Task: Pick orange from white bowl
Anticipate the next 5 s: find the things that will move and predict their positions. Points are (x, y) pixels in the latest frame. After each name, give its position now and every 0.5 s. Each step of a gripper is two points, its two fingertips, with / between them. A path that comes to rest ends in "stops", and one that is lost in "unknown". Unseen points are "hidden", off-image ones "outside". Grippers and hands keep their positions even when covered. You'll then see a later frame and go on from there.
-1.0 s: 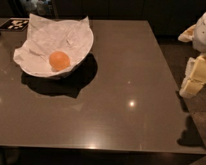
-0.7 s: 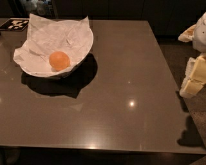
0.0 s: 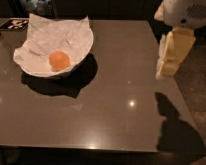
robot gripper with tan fingers: (162, 78)/(156, 18) (146, 68)/(140, 6) (125, 63)/(120, 2) (102, 60)/(99, 2) (93, 57)/(90, 1) (82, 54)/(81, 1) (64, 52)/(64, 3) (60, 55)/(60, 9) (55, 65)/(55, 23) (54, 65)/(54, 24) (53, 65)/(55, 27)

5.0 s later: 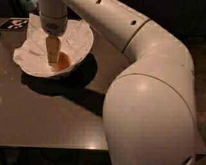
orange: (60, 61) (60, 61) (60, 61) (60, 61) (60, 61) (60, 61) (61, 61) (59, 58) (59, 52) (60, 45) (65, 40)
robot gripper with tan fingers: (53, 65)/(55, 27) (54, 65)/(57, 30) (55, 64)/(56, 32) (54, 68)/(56, 36) (54, 70)/(56, 39) (56, 71)/(58, 42) (61, 71)/(61, 48) (60, 69)/(60, 52) (61, 63)/(61, 46) (63, 58)/(62, 38) (71, 56)/(67, 32)

